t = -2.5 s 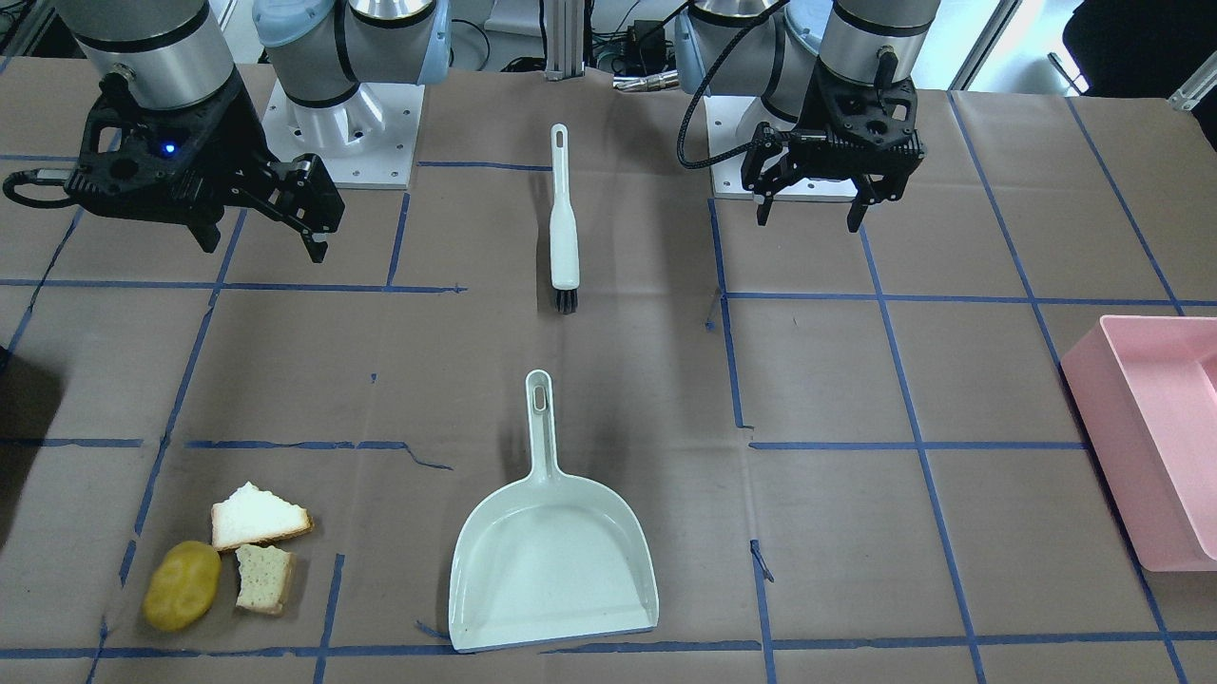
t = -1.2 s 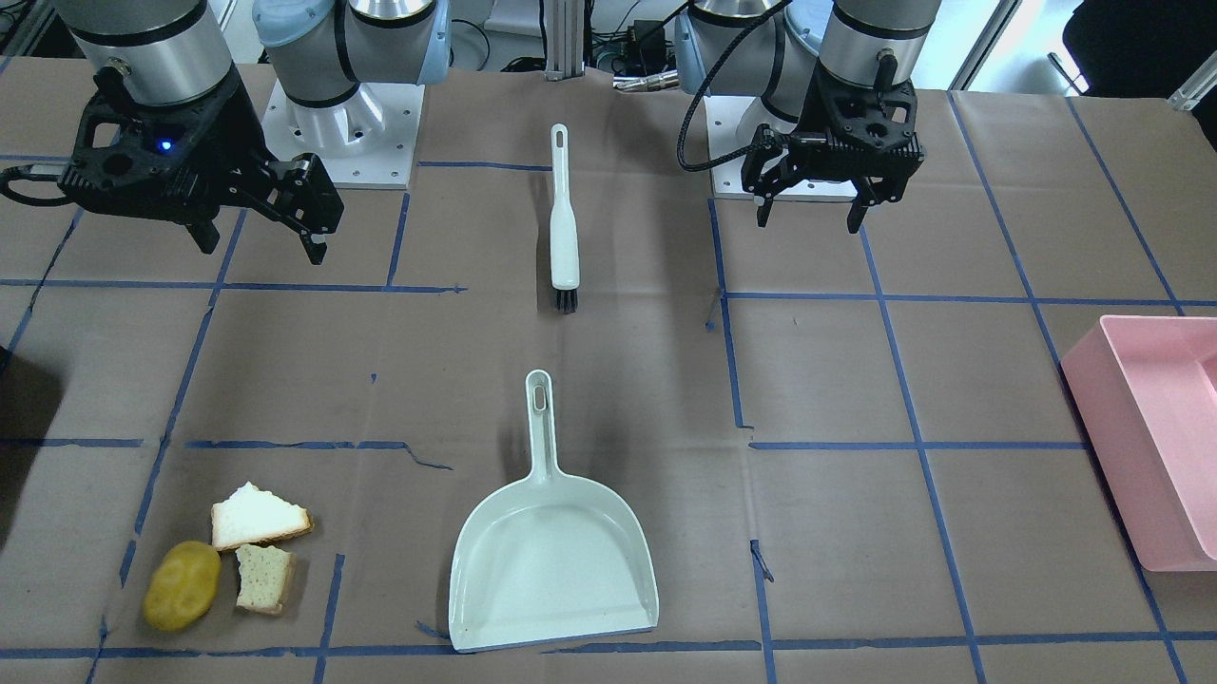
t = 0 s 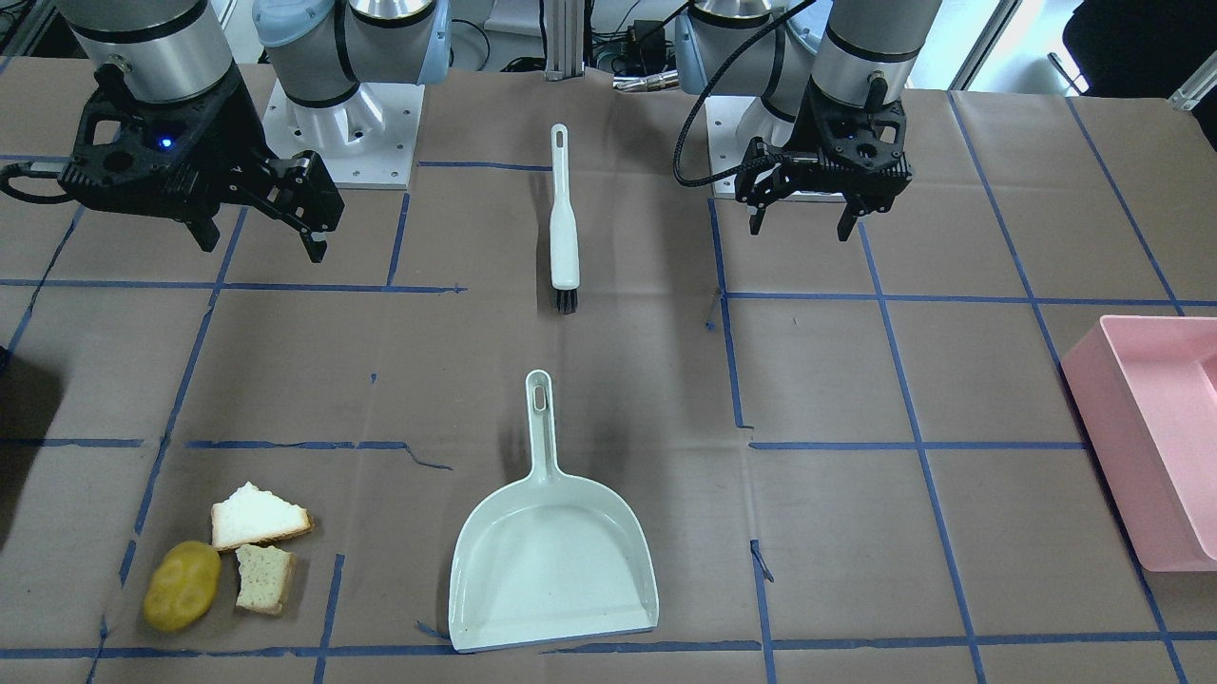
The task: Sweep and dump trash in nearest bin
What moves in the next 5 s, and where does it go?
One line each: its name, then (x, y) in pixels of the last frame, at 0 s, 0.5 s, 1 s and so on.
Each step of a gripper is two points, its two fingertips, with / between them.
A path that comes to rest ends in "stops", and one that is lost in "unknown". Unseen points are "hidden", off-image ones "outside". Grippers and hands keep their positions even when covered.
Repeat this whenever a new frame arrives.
robot's left gripper: (838, 236)/(758, 231) (819, 233)/(742, 230) (749, 211)/(675, 208) (684, 176)/(612, 176) (657, 160)/(590, 162) (648, 159)/(585, 164) (637, 167)/(576, 174) (600, 187)/(539, 189) (588, 181)/(529, 179) stops

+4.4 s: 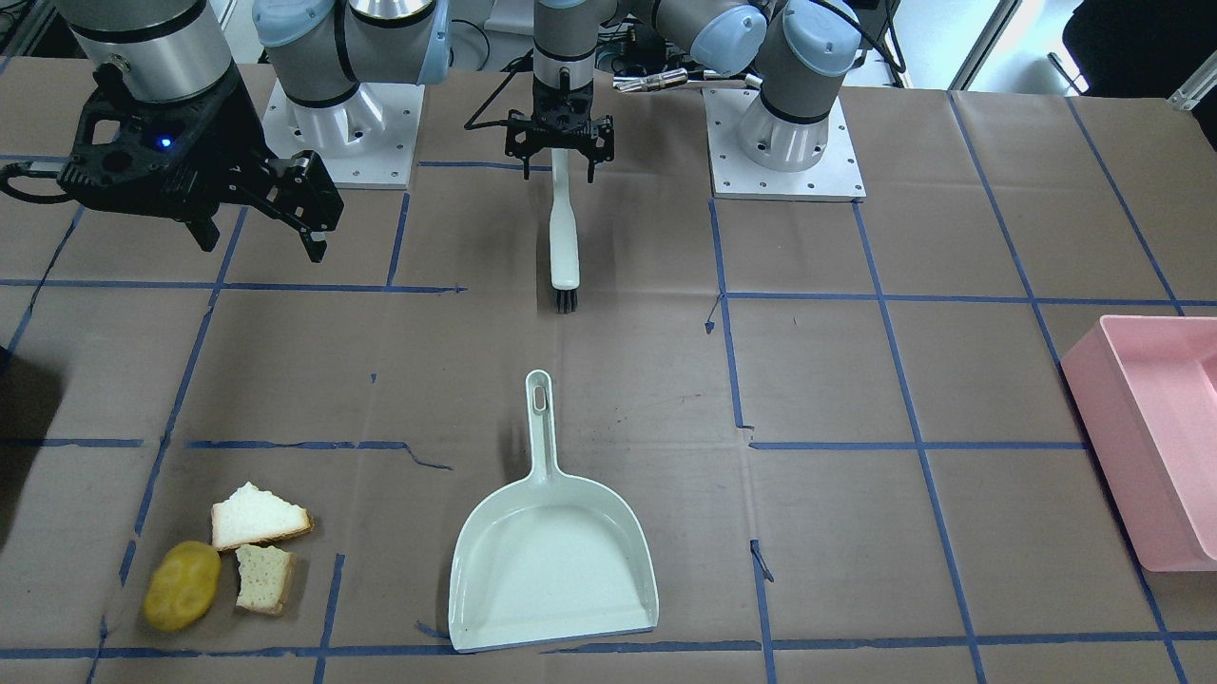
white brush with black bristles: (563, 220) (563, 220) (563, 220) (564, 220) (564, 220) (563, 217) (568, 212) (582, 211) (624, 223) (671, 236) (716, 249)
robot's left gripper: (588, 181)/(530, 178) (593, 178)/(537, 179) (590, 174)/(536, 174) (588, 174)/(538, 173) (581, 177)/(546, 176) (569, 176)/(553, 177) (567, 166)/(550, 166) (580, 161)/(562, 161) (594, 170)/(575, 171) (649, 184)/(630, 185) (712, 187)/(693, 189)

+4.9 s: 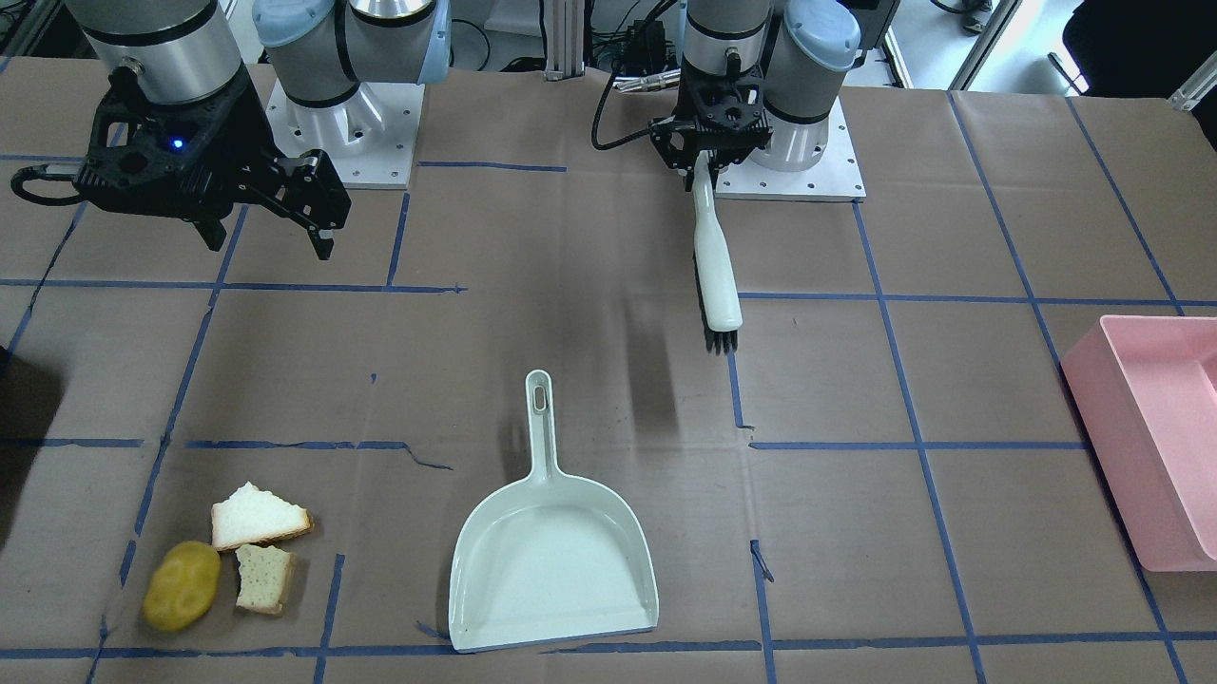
white brush with black bristles: (713, 249) (737, 254) (754, 256) (756, 257) (762, 257) stops
robot's left gripper: (707, 187)/(688, 188) (742, 189)/(722, 192) (747, 186)/(727, 189) (748, 186)/(729, 188) (749, 183)/(730, 186) (760, 186)/(741, 188) stops
robot's right gripper: (324, 254)/(224, 245) (360, 268)/(262, 265) (384, 281)/(287, 281) (423, 323)/(328, 327) (536, 374)/(450, 379) (584, 392)/(507, 396) (573, 421)/(500, 423) (576, 437)/(505, 440) (575, 443)/(511, 446) (561, 447)/(526, 449) (551, 450)/(525, 452)

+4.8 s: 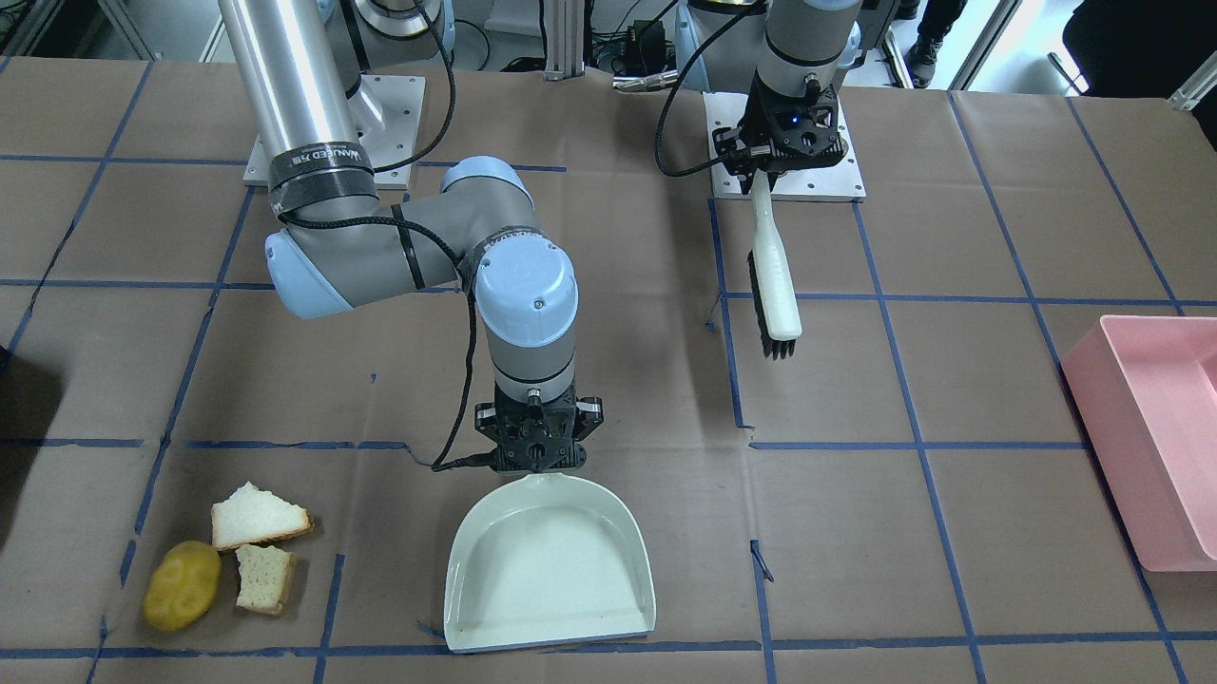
white brush with black bristles: (768, 258) (768, 258) (768, 258) (768, 258) (768, 259) (767, 260) (764, 261) (754, 265) (730, 268) (665, 285) (561, 324)
pale green dustpan: (546, 538) (530, 535) (508, 531) (408, 517) (281, 494) (154, 470) (54, 456) (49, 476) (57, 498) (66, 509) (68, 516)
robot's left gripper: (765, 188)/(746, 190) (765, 188)/(746, 190) (765, 188)/(745, 190) (764, 189)/(745, 190) (764, 189)/(745, 190) (764, 189)/(745, 191) (762, 190)/(743, 192) (750, 197)/(731, 198) (729, 201)/(711, 201) (692, 215)/(673, 213) (595, 244)/(574, 242)
robot's right gripper: (555, 448)/(530, 449) (546, 446)/(518, 447) (517, 422)/(487, 425) (396, 402)/(365, 411) (217, 376)/(186, 391) (34, 358)/(3, 379) outside outside outside outside outside

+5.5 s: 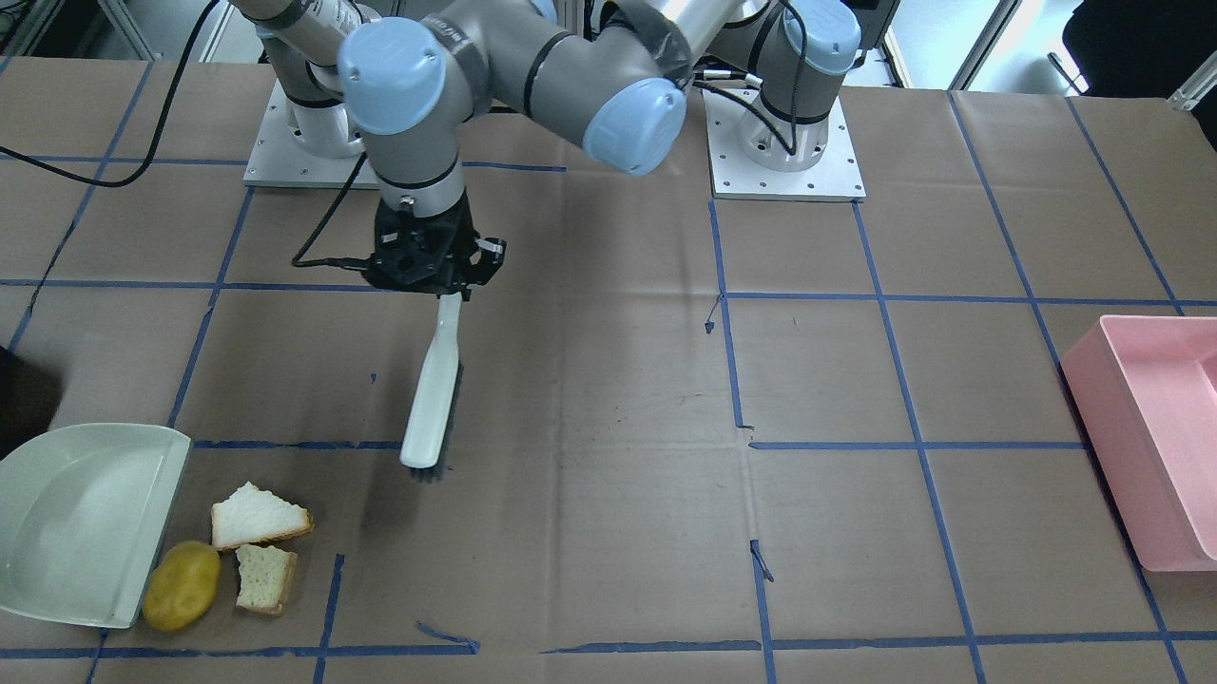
white brush with black bristles: (435, 374) (378, 440) (354, 486) (327, 481) (318, 477) (323, 475) (303, 480) (262, 474) (189, 452) (159, 432) (144, 412)
pale green dustpan: (67, 521) (69, 514) (74, 509) (77, 513) (77, 518) (76, 523) (81, 524) (85, 525) (88, 526) stops
yellow potato: (183, 585) (183, 585) (183, 585) (184, 586) (184, 587) (185, 587) (188, 586) (162, 581) (92, 571) (77, 563) (82, 557)
triangular white bread slice: (257, 517) (257, 517) (257, 517) (257, 517) (257, 517) (254, 517) (245, 516) (220, 511) (170, 502) stops
small bread chunk: (264, 579) (264, 579) (264, 579) (264, 579) (264, 579) (261, 579) (250, 579) (214, 576) (140, 567) stops
robot's left gripper: (473, 295)/(452, 293) (418, 362)/(396, 362) (381, 409)/(360, 410) (351, 399)/(330, 400) (345, 412)/(324, 413) (361, 405)/(342, 406) (352, 407)/(332, 408) (300, 408)/(279, 408) (236, 379)/(214, 375) (203, 363)/(180, 359) (182, 338)/(158, 333)

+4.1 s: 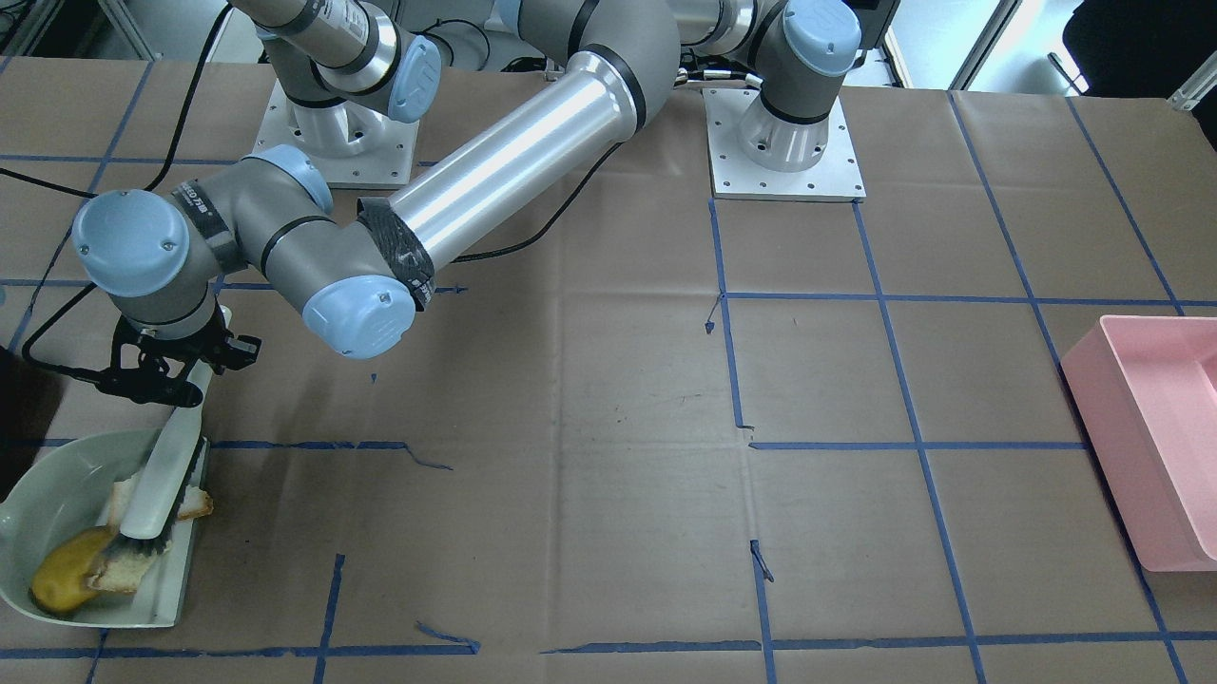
white brush with black bristles: (171, 447) (155, 427) (140, 408) (124, 388) (191, 394) (264, 397) (402, 329) (527, 268) (557, 257) stops
pale green dustpan: (89, 526) (93, 525) (97, 524) (101, 523) (104, 522) (107, 521) (113, 521) (118, 519) (123, 510) (109, 487) (89, 459)
yellow potato: (74, 568) (79, 562) (83, 556) (87, 549) (91, 549) (95, 549) (102, 549) (109, 548) (112, 540) (95, 518) (71, 491)
triangular white bread slice: (158, 500) (162, 497) (167, 495) (171, 492) (173, 491) (175, 490) (181, 490) (187, 489) (191, 478) (179, 454) (162, 427)
small bread chunk: (122, 564) (129, 564) (137, 564) (144, 564) (146, 563) (149, 562) (156, 562) (162, 561) (165, 550) (150, 528) (129, 502)
robot's left gripper: (223, 372)/(201, 369) (200, 361)/(177, 356) (176, 329)/(152, 323) (176, 304)/(152, 298) (221, 296)/(197, 291) (302, 303)/(277, 301) (438, 236)/(414, 236) (533, 185)/(513, 186) (566, 185)/(547, 186) (570, 192)/(553, 192) (572, 193)/(555, 192)
robot's right gripper: outside outside outside outside outside outside outside (2, 511)/outside (10, 504)/outside outside outside

